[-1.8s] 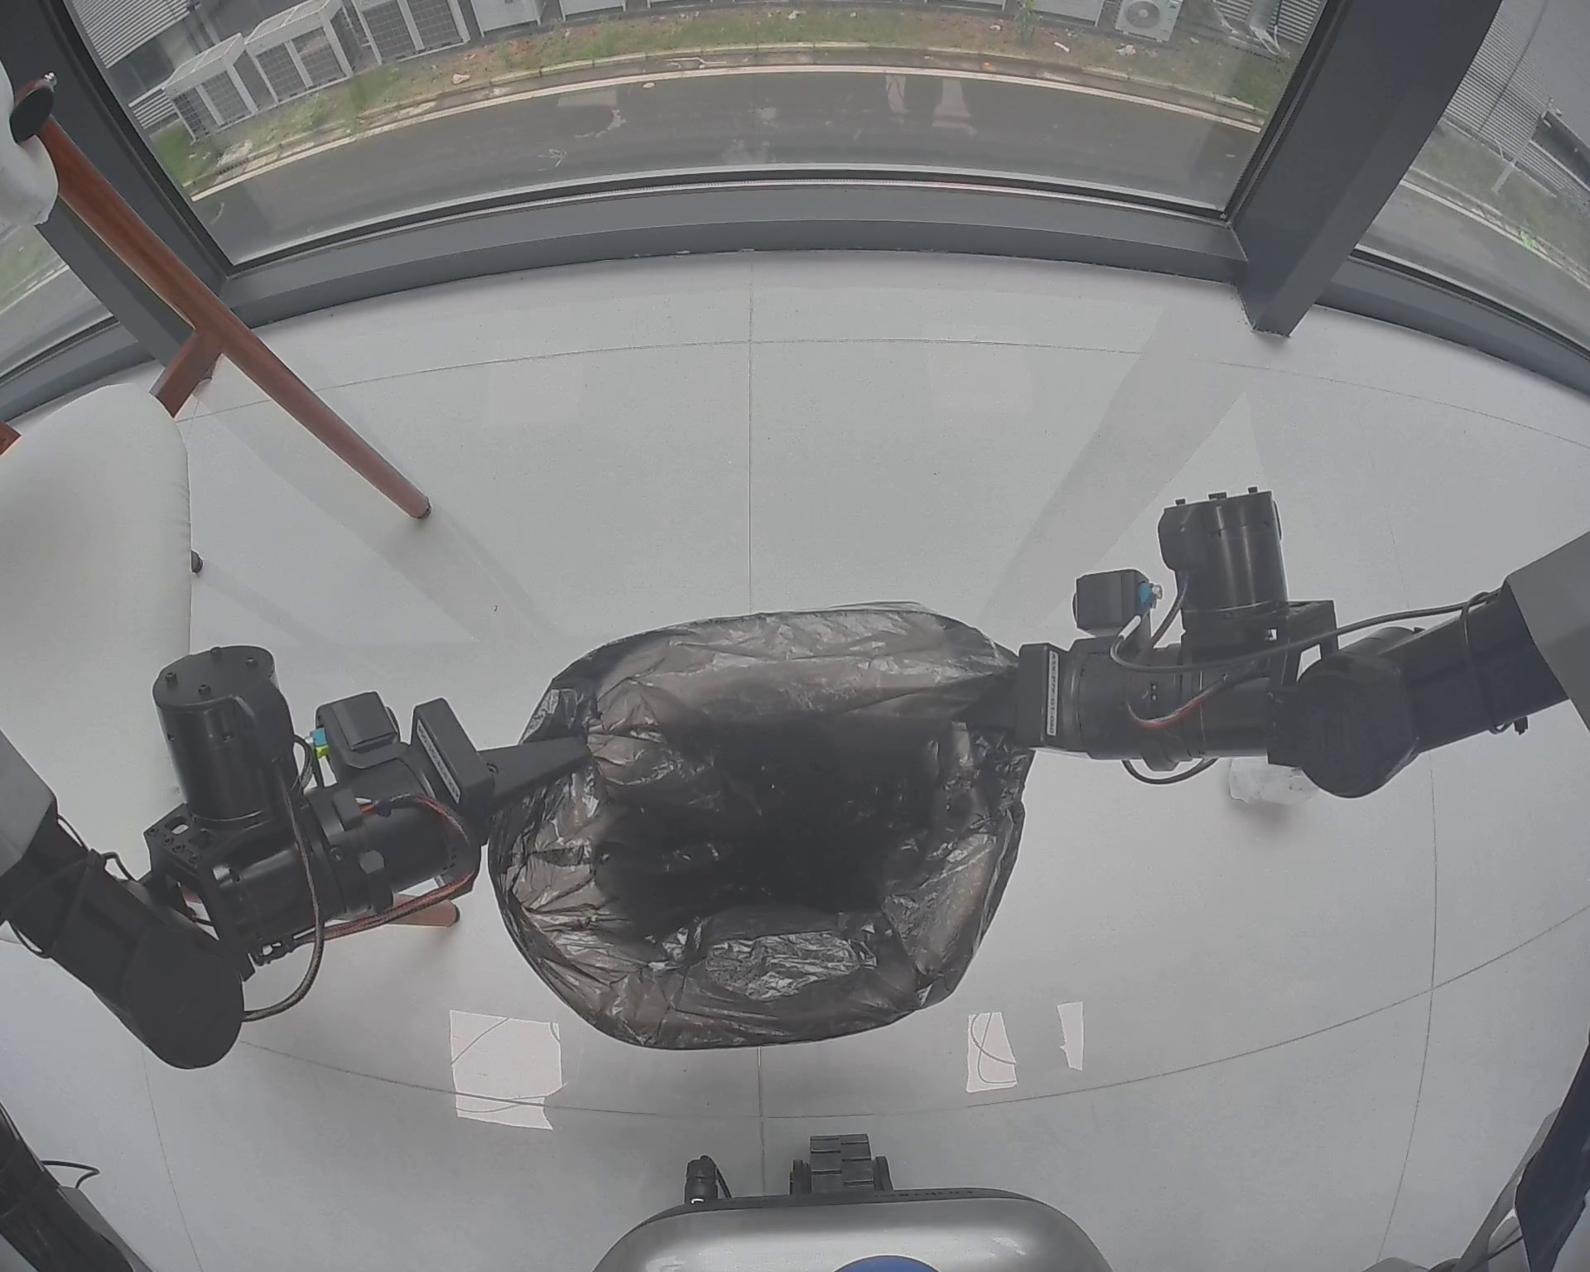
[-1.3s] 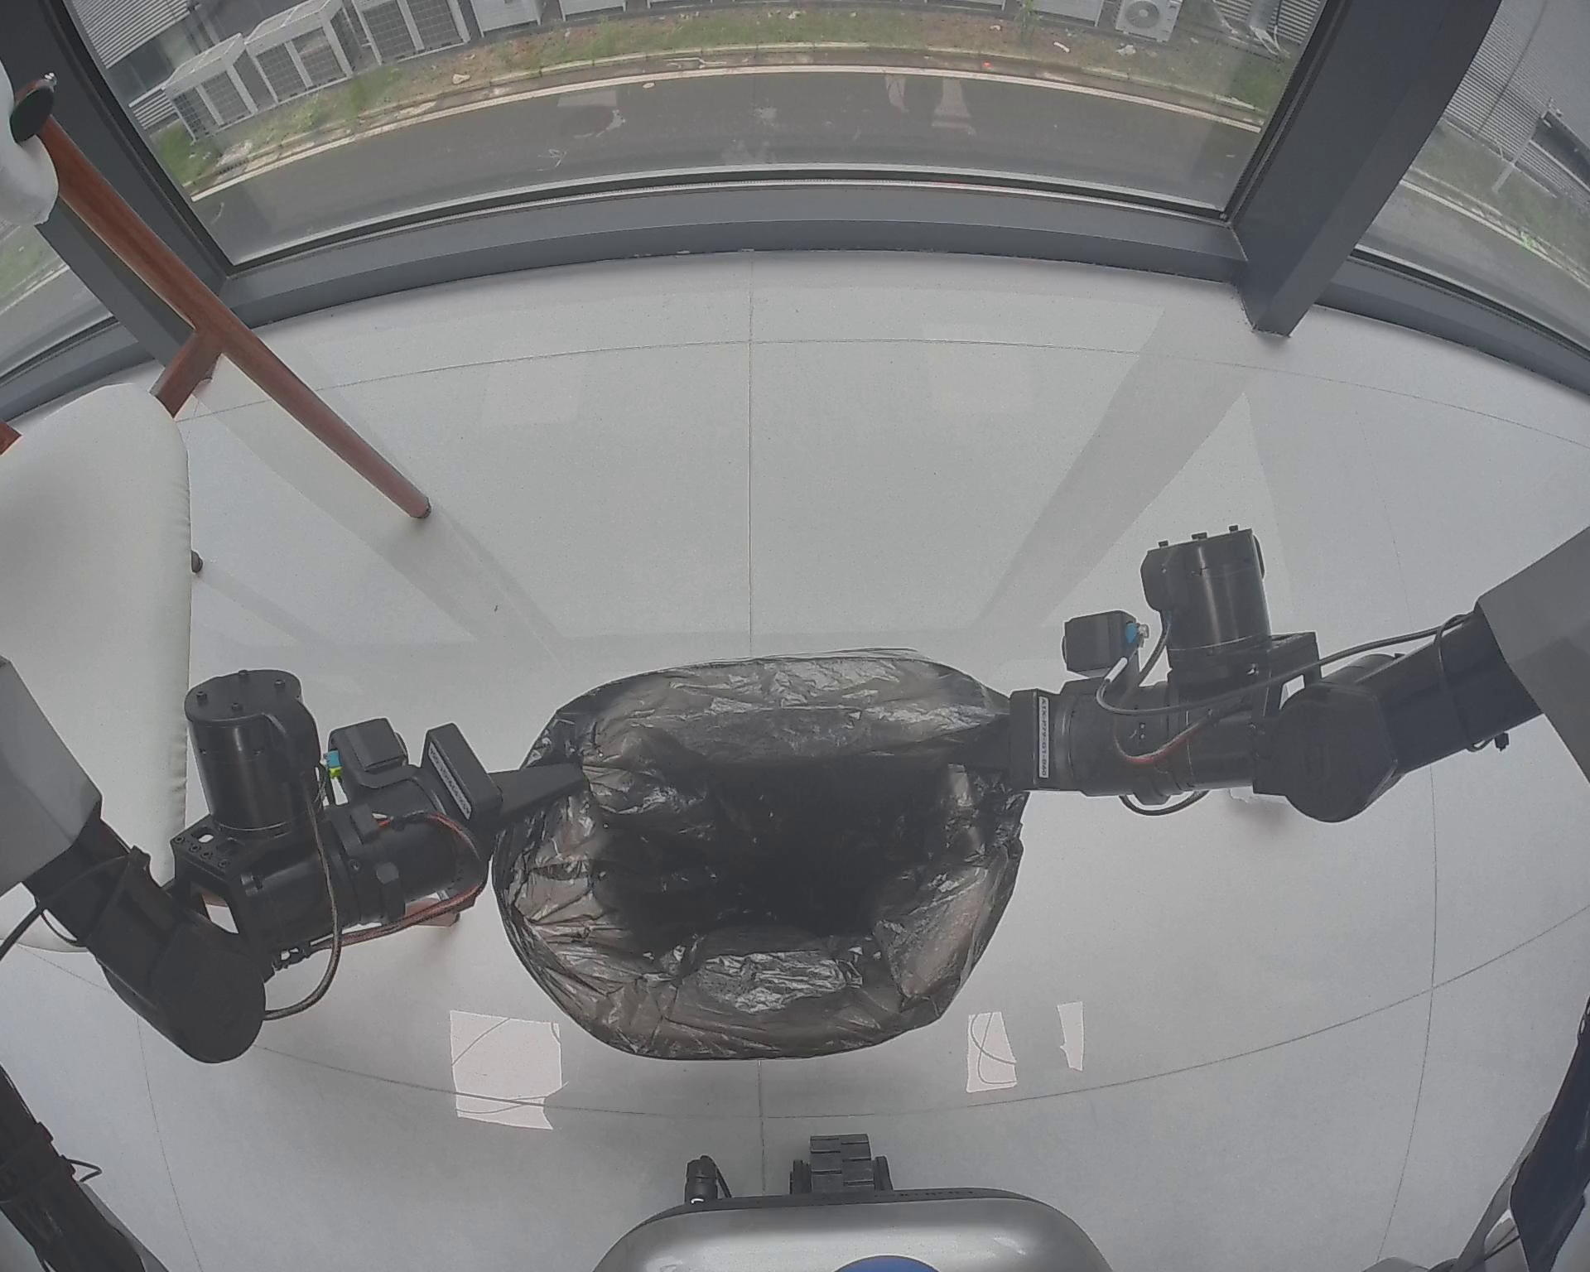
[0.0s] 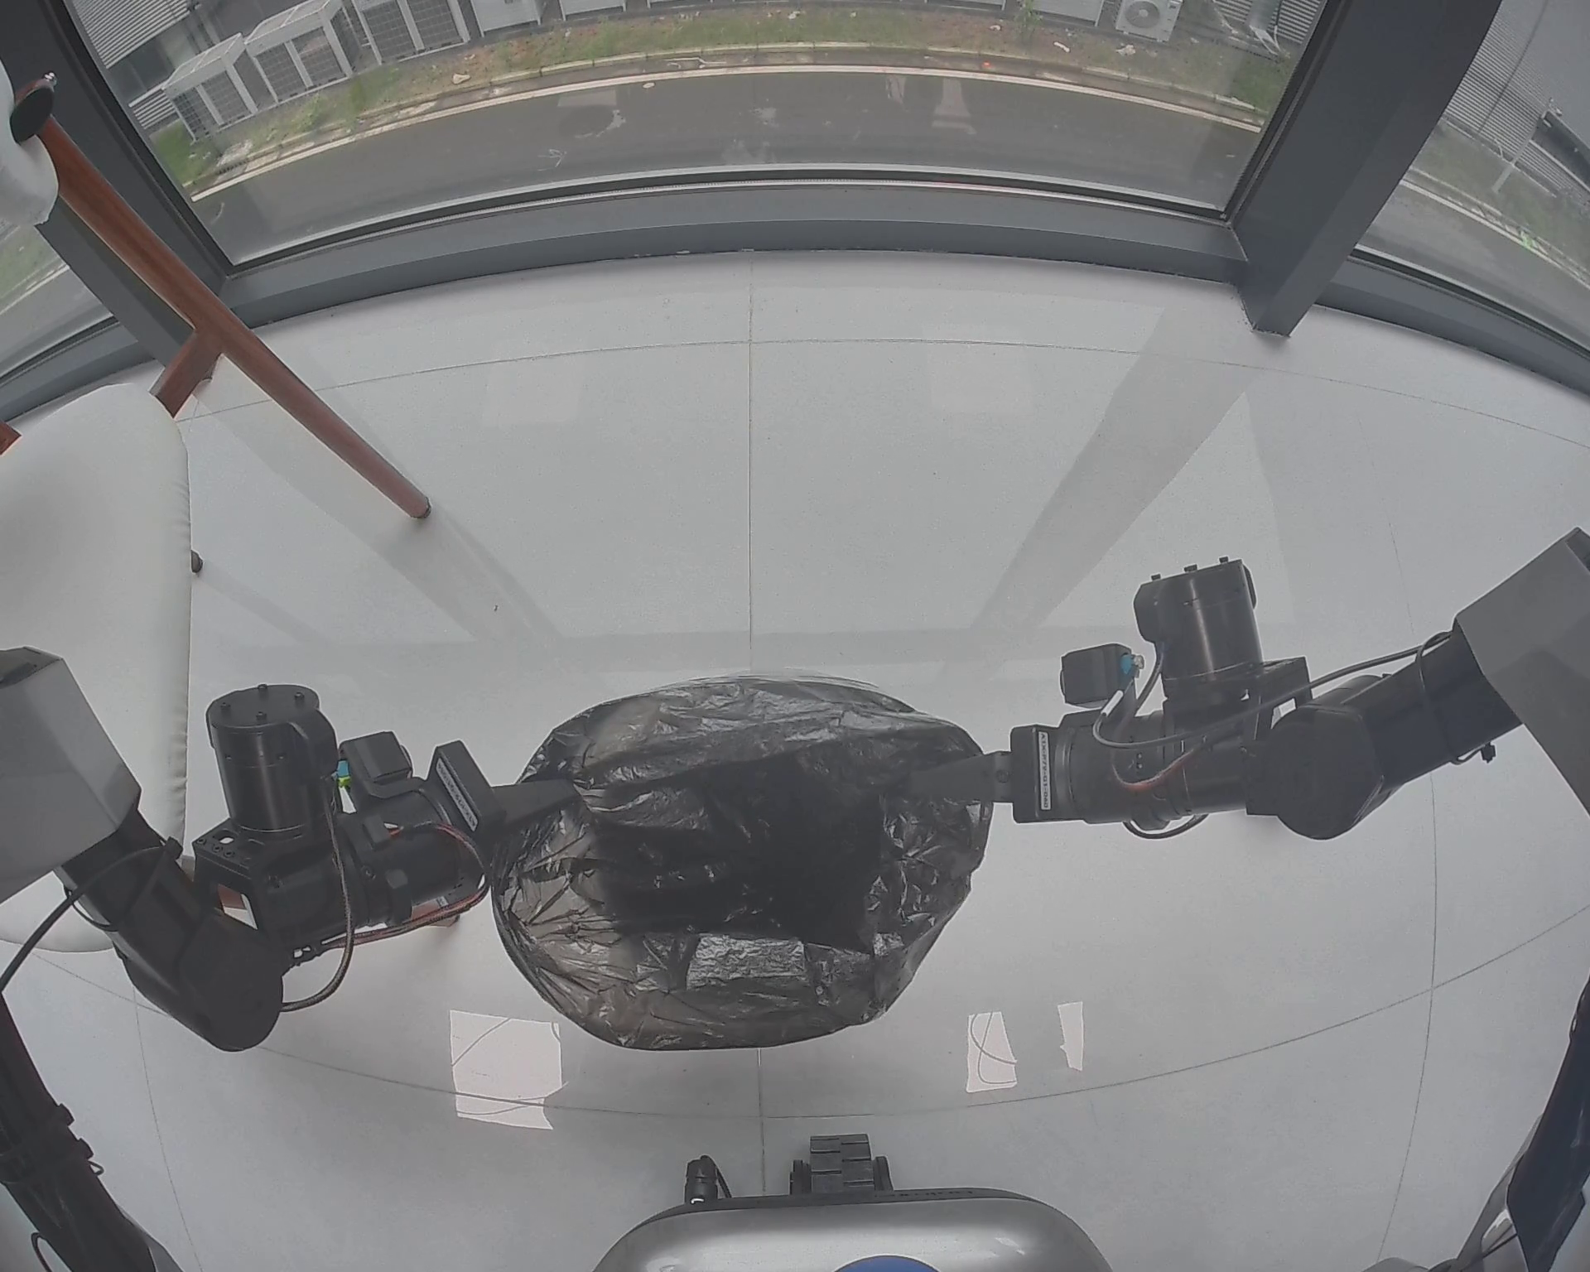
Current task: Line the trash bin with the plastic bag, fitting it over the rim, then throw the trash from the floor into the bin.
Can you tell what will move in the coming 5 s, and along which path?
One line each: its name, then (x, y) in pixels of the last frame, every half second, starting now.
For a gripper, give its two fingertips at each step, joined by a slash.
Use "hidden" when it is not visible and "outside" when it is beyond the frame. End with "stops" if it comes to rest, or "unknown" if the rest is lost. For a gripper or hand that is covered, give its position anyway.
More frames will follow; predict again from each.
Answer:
black plastic bag: (740, 860) (750, 849) (755, 853) (742, 858) (728, 862) (731, 862) (734, 862) (735, 862) (735, 862) (724, 862) (704, 862)
robot's left gripper: (563, 790)/(565, 786) (595, 779)/(597, 775) (603, 794)/(605, 790) (599, 796)/(601, 793) (581, 828)/(594, 808) (428, 818)/(475, 742) (451, 837)/(510, 777) (460, 863)/(544, 842) (493, 839)/(581, 817) (473, 829)/(566, 813) (456, 817)/(547, 797)
robot's right gripper: (914, 787)/(976, 790) (911, 739)/(998, 746) (928, 717)/(1013, 725) (932, 711)/(1018, 720) (932, 712)/(1018, 721) (941, 719)/(1028, 726) (946, 703)/(1037, 709) (954, 677)/(1047, 686) (950, 661)/(1043, 672) stops

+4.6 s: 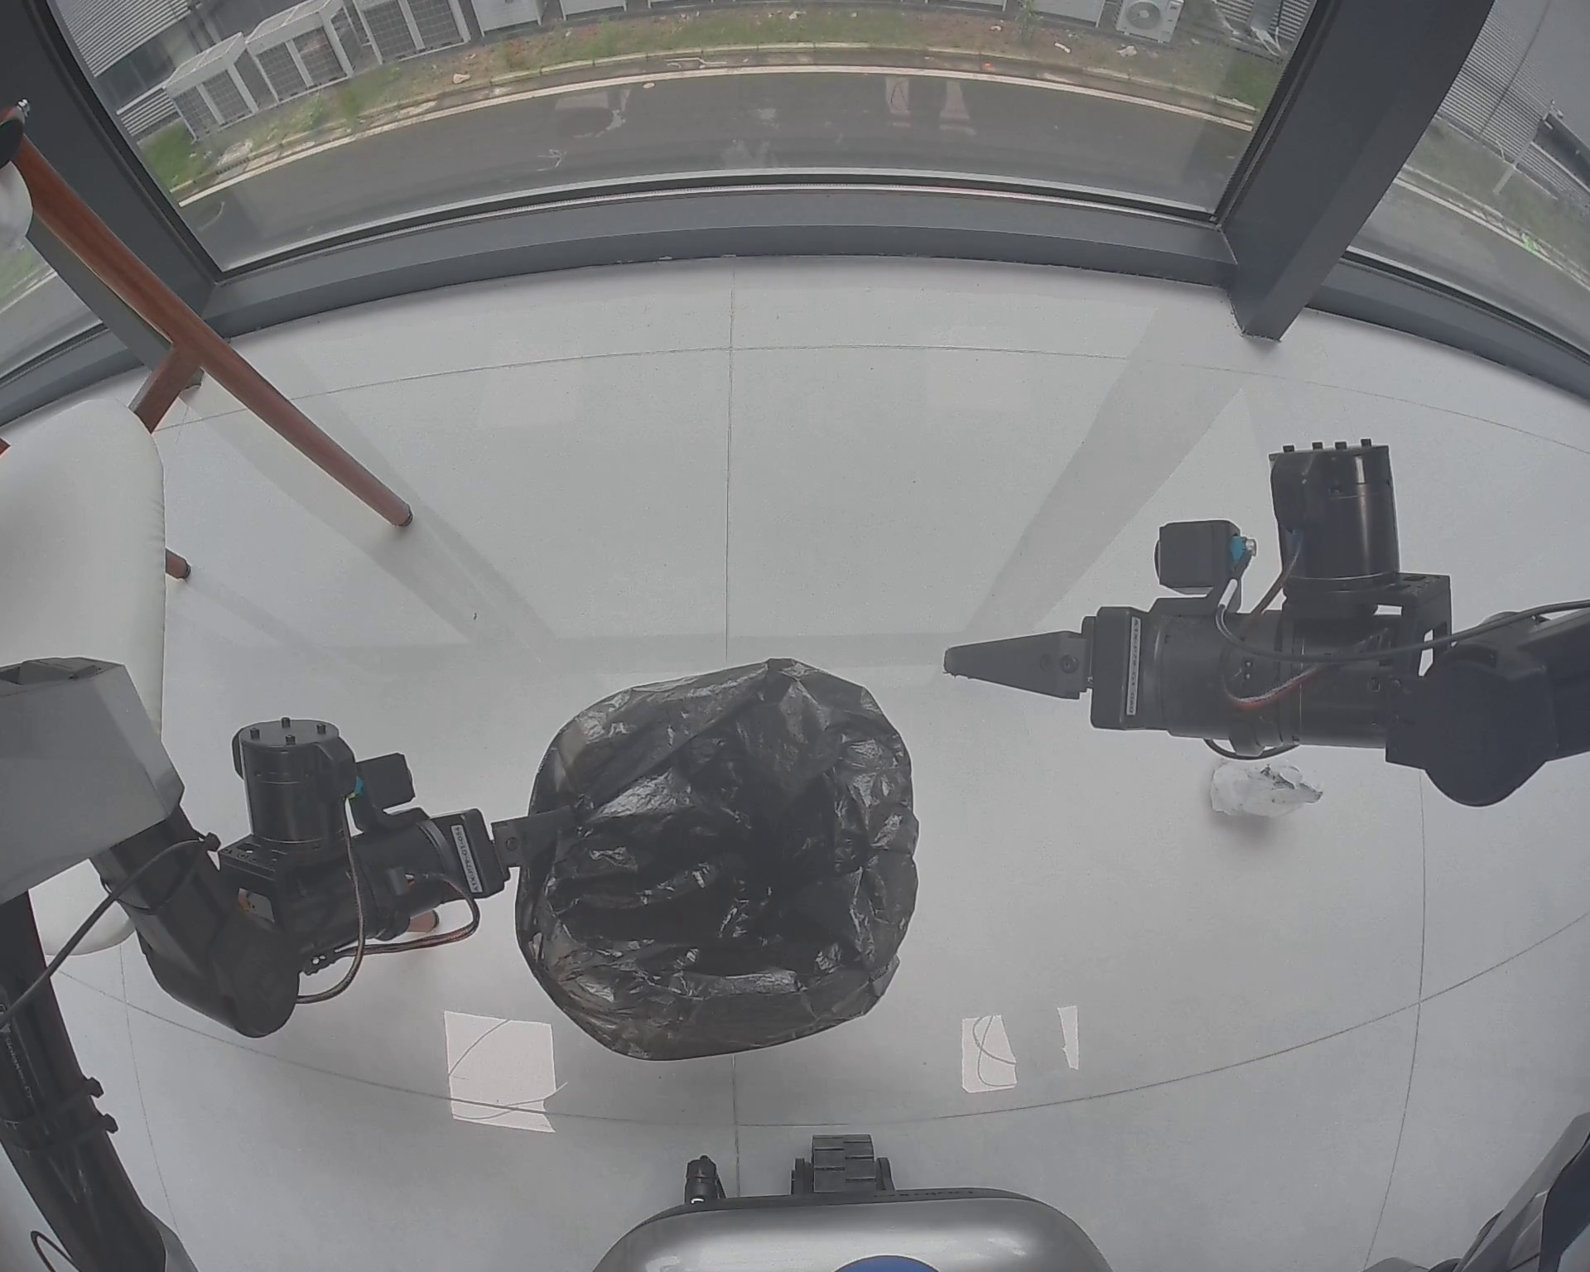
black plastic bag: (718, 862) (701, 862) (718, 879) (721, 884) (723, 884) (723, 884) (723, 884) (723, 884) (658, 891) (593, 897) (542, 902)
crumpled white plastic trash: (1260, 787) (1260, 787) (1260, 787) (1260, 787) (1260, 787) (1260, 787) (1260, 787) (1260, 787) (1221, 795) (1181, 802) (1150, 807)
robot's left gripper: (468, 830)/(560, 813) (460, 814)/(550, 793) (476, 799)/(566, 772) (468, 815)/(559, 788) (449, 782)/(539, 749) (349, 739)/(434, 675) (311, 719)/(386, 646) (330, 720)/(398, 649) (332, 726)/(401, 657) stops
robot's right gripper: (951, 663)/(1044, 674) (948, 664)/(1041, 674) (943, 666)/(1037, 675) (944, 665)/(1039, 675) (952, 665)/(1045, 674) (1034, 720)/(1125, 728) (1217, 652)/(1290, 685) (1329, 707)/(1390, 734) (1309, 718)/(1377, 735) (1260, 781)/(1331, 776) (1243, 828)/(1300, 764)

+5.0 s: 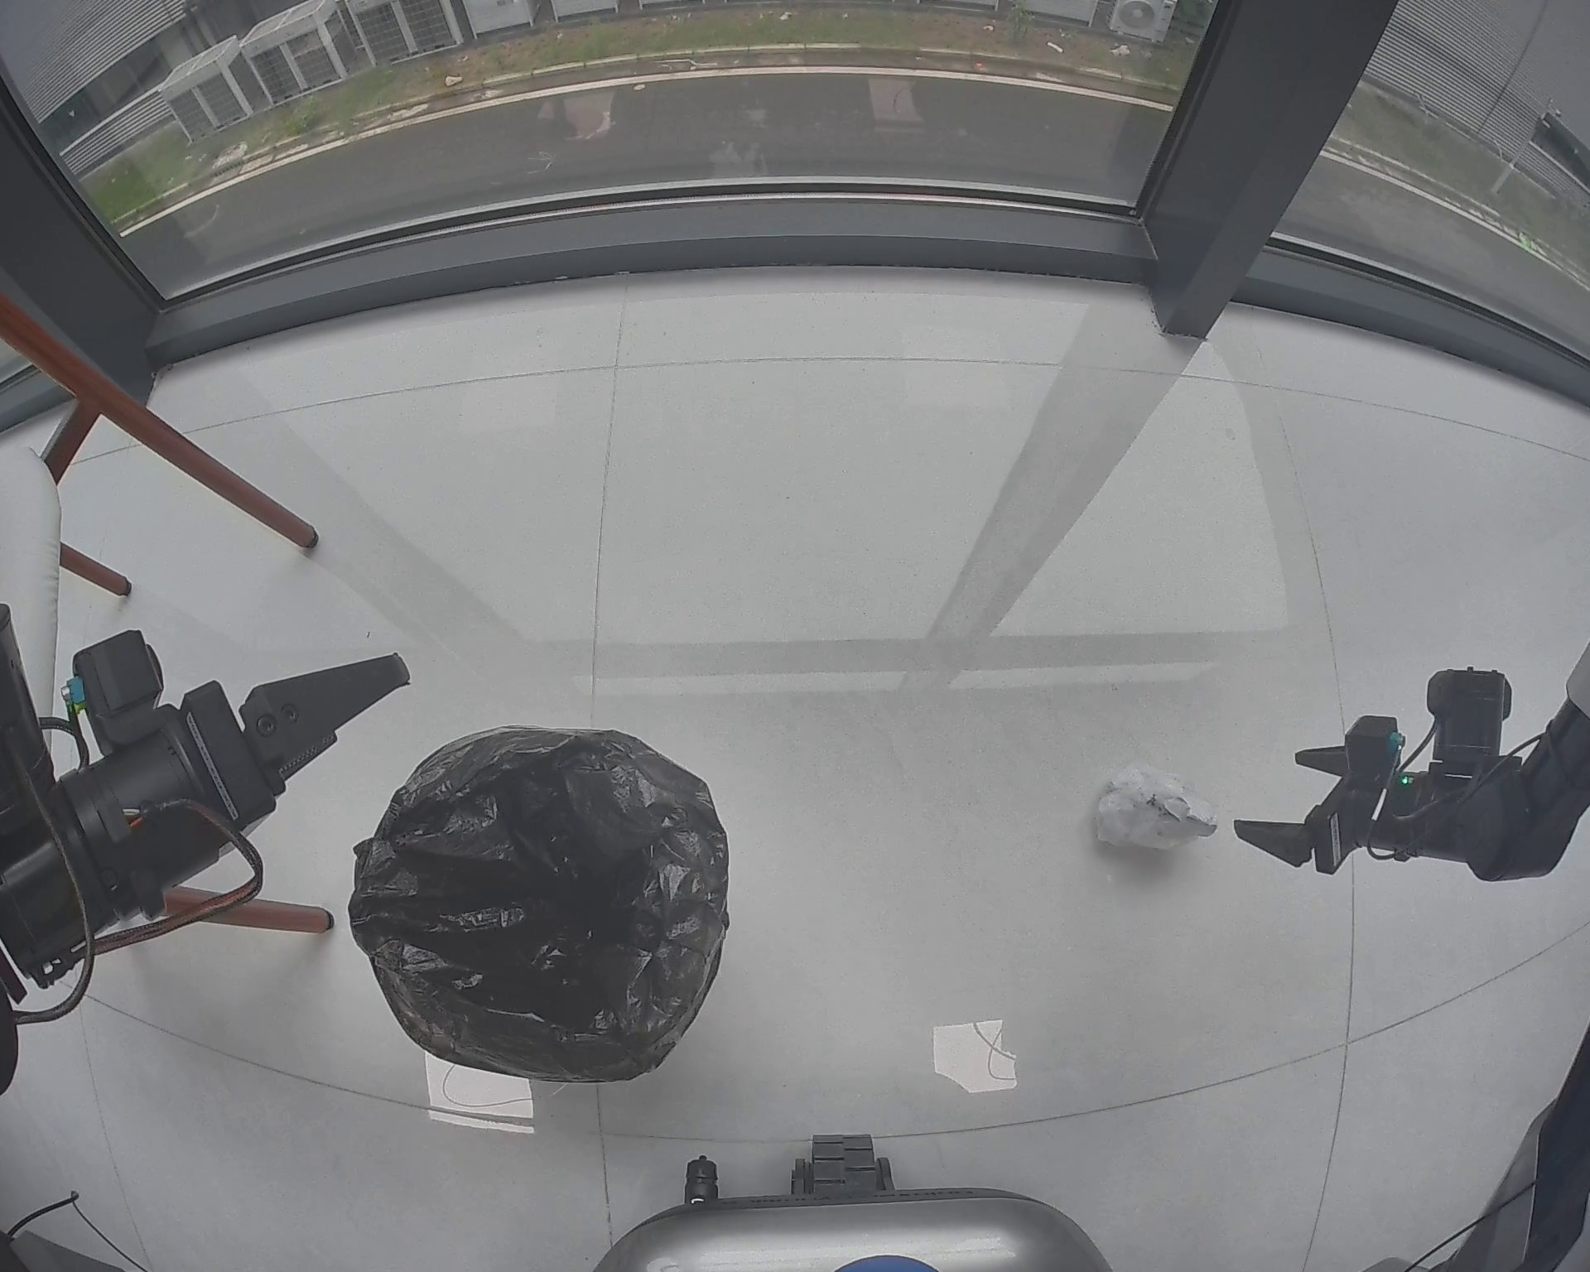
crumpled white plastic trash: (1150, 807) (1150, 807) (1150, 807) (1150, 807) (1150, 807) (1150, 807) (1151, 806) (1161, 789) (1200, 743) (1233, 696) (1239, 730)
robot's left gripper: (325, 730)/(393, 663) (364, 701)/(433, 635) (392, 732)/(470, 671) (397, 746)/(477, 687) (388, 747)/(471, 685) (395, 751)/(481, 689) (392, 753)/(478, 693) (391, 750)/(477, 689) (384, 761)/(467, 703) (373, 776)/(465, 745) (372, 781)/(465, 754)
robot's right gripper: (1243, 825)/(1301, 764) (1275, 837)/(1321, 763) (1274, 857)/(1314, 776) (1256, 839)/(1295, 760) (1206, 831)/(1243, 755) (1174, 845)/(1210, 768) (1162, 826)/(1184, 780) (1176, 798)/(1180, 790) (1211, 749)/(1215, 741) (1247, 699)/(1251, 691) (1256, 728)/(1261, 720)

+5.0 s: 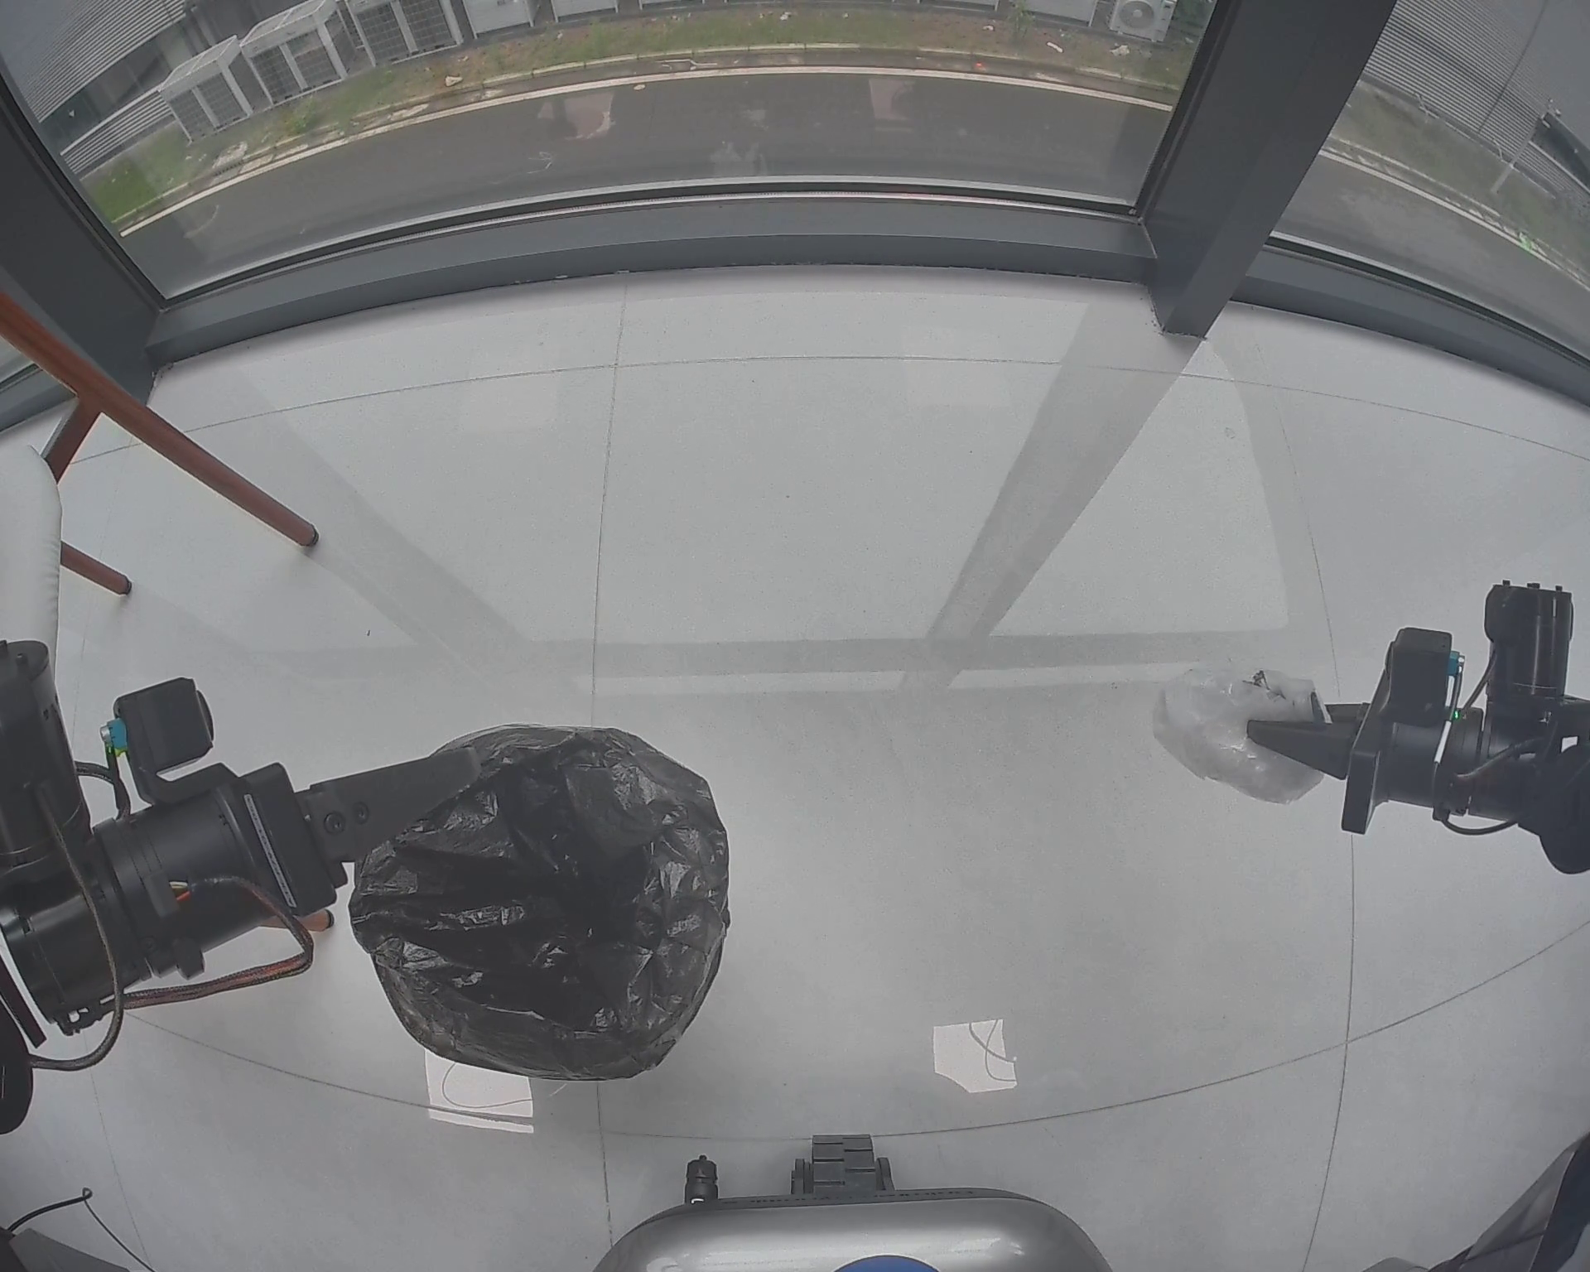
black plastic bag: (542, 902) (542, 902) (542, 902) (547, 902) (669, 906) (800, 908) (932, 904) (993, 914) stops
crumpled white plastic trash: (1240, 733) (1222, 773) (1205, 805) (1192, 807) (1183, 814) (1175, 817) (1158, 823) (1140, 836) (1129, 852) (1074, 866) (1001, 872)
robot's left gripper: (372, 781)/(465, 754) (385, 786)/(480, 765) (387, 797)/(486, 789) (382, 790)/(481, 783) (382, 791)/(481, 784) (382, 791)/(480, 783) (378, 780)/(474, 773) (403, 766)/(464, 752) (364, 737)/(363, 692) (363, 739)/(362, 695) (366, 752)/(369, 711)
robot's right gripper: (1255, 730)/(1260, 723) (1244, 775)/(1251, 766) (1223, 809)/(1230, 799) (1210, 807)/(1217, 797) (1196, 816)/(1204, 805) (1192, 819)/(1200, 807) (1176, 830)/(1184, 818) (1165, 842)/(1173, 829) (1150, 880)/(1157, 867) (1112, 919)/(1176, 808) (1113, 927)/(1183, 807)

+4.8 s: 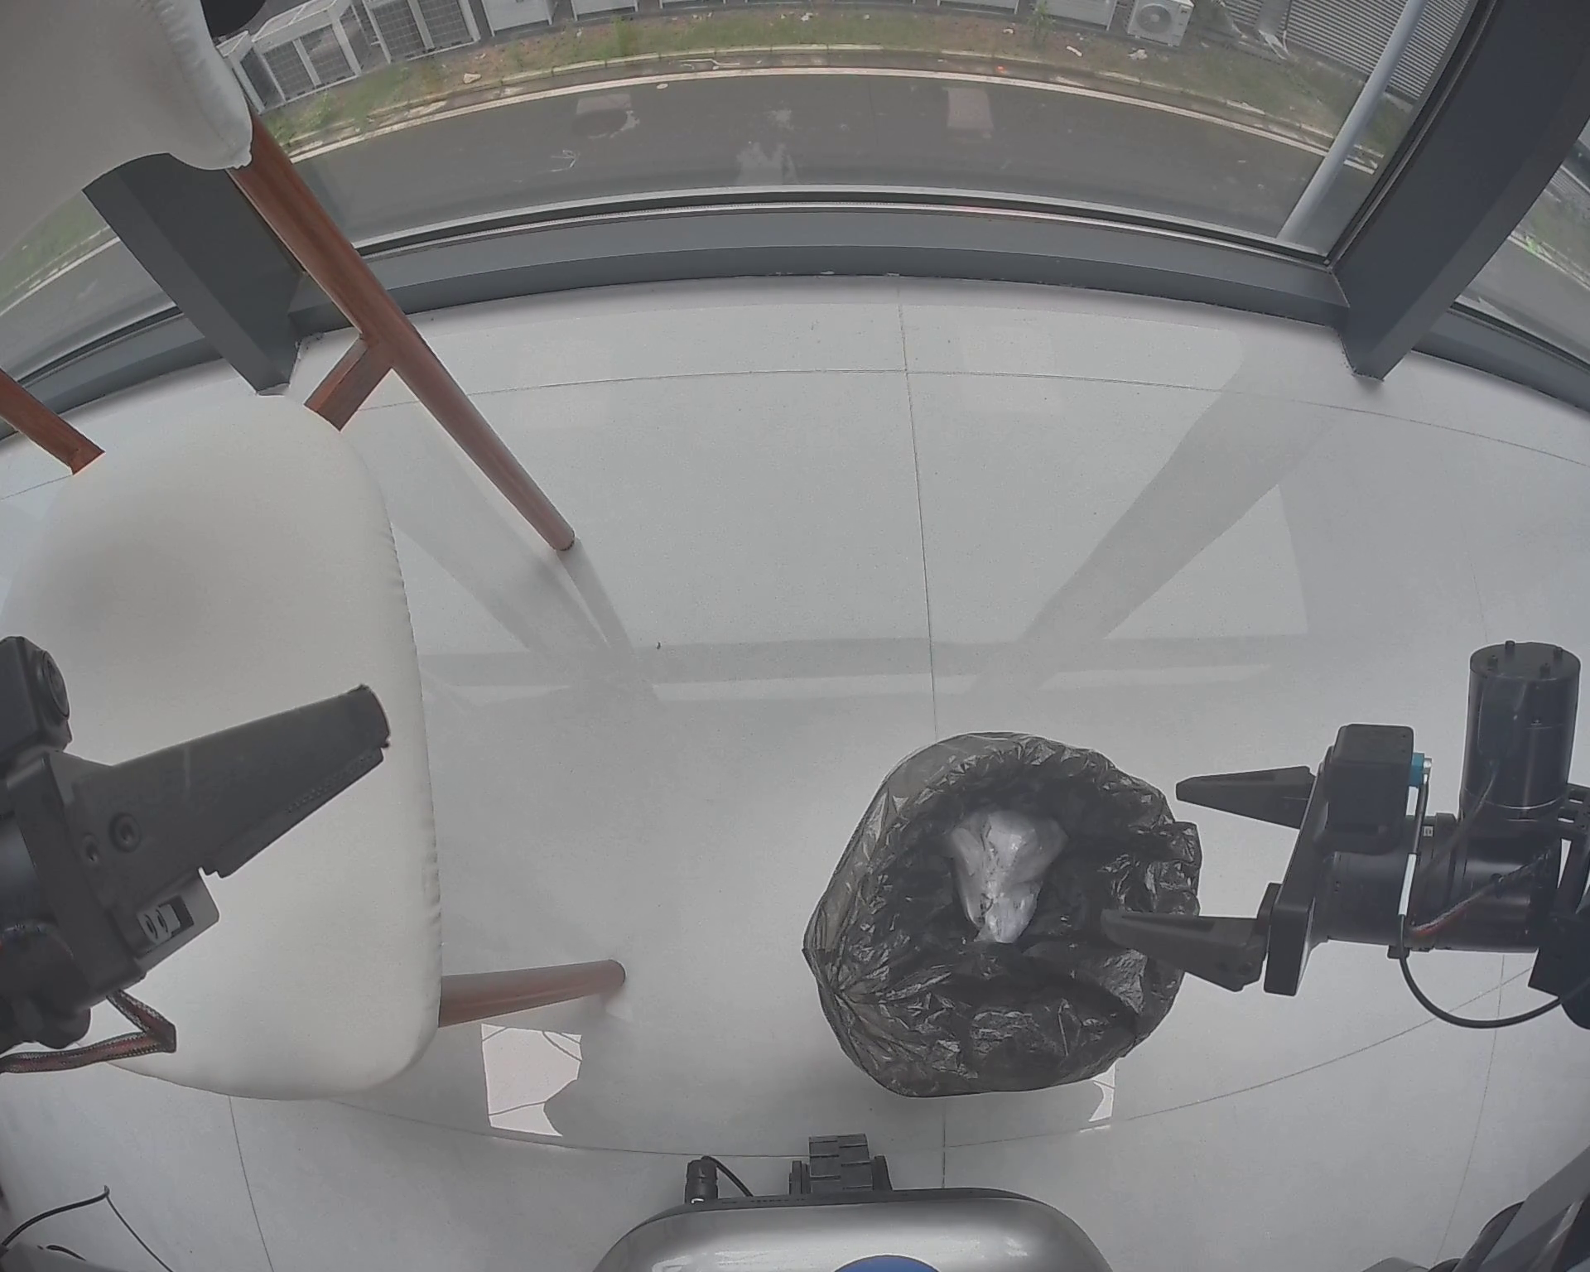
robot's left gripper: (363, 741)/(364, 697) (321, 780)/(331, 742) (167, 839)/(191, 857) (66, 976)/(138, 1037) (33, 1032)/(106, 1075) (91, 1078)/(190, 1127) (137, 1095)/(254, 1186) (85, 1067)/(196, 1121) stops
robot's right gripper: (1110, 921)/(1181, 800) (1163, 935)/(1233, 825) (1304, 948)/(1378, 839) (1398, 954)/(1484, 853) (1422, 1092)/(1518, 1000) (1529, 1020)/outside (1483, 1066)/(1573, 1012) stops

